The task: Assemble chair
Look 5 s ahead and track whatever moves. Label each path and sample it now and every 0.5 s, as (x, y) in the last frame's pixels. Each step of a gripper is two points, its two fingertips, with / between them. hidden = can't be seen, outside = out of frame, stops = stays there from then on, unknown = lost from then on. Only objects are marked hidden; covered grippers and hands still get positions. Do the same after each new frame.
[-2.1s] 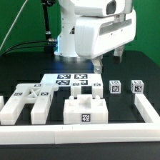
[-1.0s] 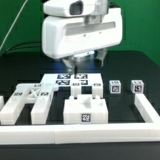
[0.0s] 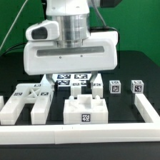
white chair seat: (86, 109) (89, 110) (93, 110) (96, 111) (96, 111) (118, 115) (127, 116) stops
gripper: (58, 91)/(86, 89) (58, 112)/(85, 110) (64, 112)/(81, 111) (72, 111)/(73, 111) (72, 111)/(74, 111) (97, 118)/(98, 117) (101, 118)/(103, 118) (91, 118)/(114, 117) (88, 118)/(117, 117) (82, 96)/(111, 94) (89, 89)/(115, 86)

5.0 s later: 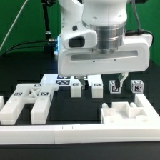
white chair leg: (97, 88) (97, 88) (97, 88) (97, 88) (98, 88) (98, 88) (101, 80) (105, 76) (120, 66) (136, 60) (142, 67)
gripper: (89, 89)/(115, 86) (88, 80)/(112, 78) (88, 82)/(112, 80) (88, 86)/(111, 85) (93, 86)/(106, 85) (95, 86)/(104, 85) (96, 72)/(106, 71) (101, 71)/(111, 70) (118, 56)/(129, 54) (126, 51)/(138, 50) (136, 51)/(148, 50)

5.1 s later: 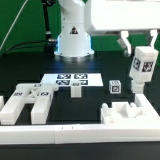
white chair leg: (143, 68) (141, 86) (144, 95) (146, 99) (148, 104) (147, 104) (147, 104) (147, 104) (146, 103) (144, 103) (142, 103)
gripper: (132, 57)/(144, 56) (131, 72)/(143, 71) (135, 83)/(146, 82) (138, 88)/(150, 86) (138, 92)/(150, 91) (136, 93)/(151, 91) (130, 94)/(157, 90) (131, 93)/(158, 89) (134, 98)/outside (138, 98)/(155, 94) (137, 97)/(152, 97)

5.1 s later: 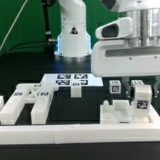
white chair seat: (124, 114) (114, 114) (111, 114) (111, 114) (111, 114) (111, 114) (111, 114) (110, 114) (110, 115) (112, 115) (115, 116)
white chair leg: (142, 103) (125, 104) (120, 103) (118, 103) (118, 103) (118, 103) (118, 103) (118, 103) (107, 103) (105, 104) (105, 105)
gripper: (133, 96)/(148, 96) (121, 96)/(134, 99) (119, 95)/(130, 99) (111, 92)/(136, 98) (94, 91)/(126, 95) (94, 89)/(124, 91) (100, 97)/(128, 100) (107, 98)/(123, 100) (99, 95)/(106, 99) (106, 97)/(106, 100) (101, 93)/(110, 101)

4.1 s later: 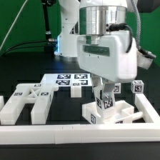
white chair seat: (110, 115) (113, 115) (116, 116) (119, 116) stops
white chair leg: (105, 103) (105, 104) (105, 105) (105, 106) (103, 105) (102, 105) (101, 106) (100, 106) (102, 106) (104, 106) (104, 106)
gripper: (99, 95)/(103, 98) (106, 96)/(106, 100) (100, 93)/(115, 101) (97, 95)/(122, 102) (88, 97)/(119, 102) (95, 99)/(109, 102) (96, 100)/(105, 105) (97, 99)/(100, 103) (93, 96)/(108, 105) (85, 96)/(113, 103) (88, 99)/(118, 103)

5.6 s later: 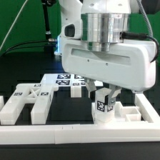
white chair seat: (118, 116) (117, 116) (110, 116) (110, 116) (110, 116) (110, 116) (110, 116) (107, 116) (109, 115) (116, 116) (116, 116)
white chair leg: (105, 106) (102, 107) (93, 108) (94, 108) (94, 108) (94, 108) (93, 108) (90, 108) (92, 108) (100, 108) (101, 108)
gripper: (96, 100)/(107, 103) (94, 100)/(96, 105) (84, 100)/(84, 106) (88, 99)/(86, 107) (90, 95)/(102, 110) (86, 97)/(112, 108) (77, 103)/(100, 109) (83, 105)/(93, 109) (81, 106)/(82, 111) (99, 104)/(95, 109) (100, 104)/(96, 109)

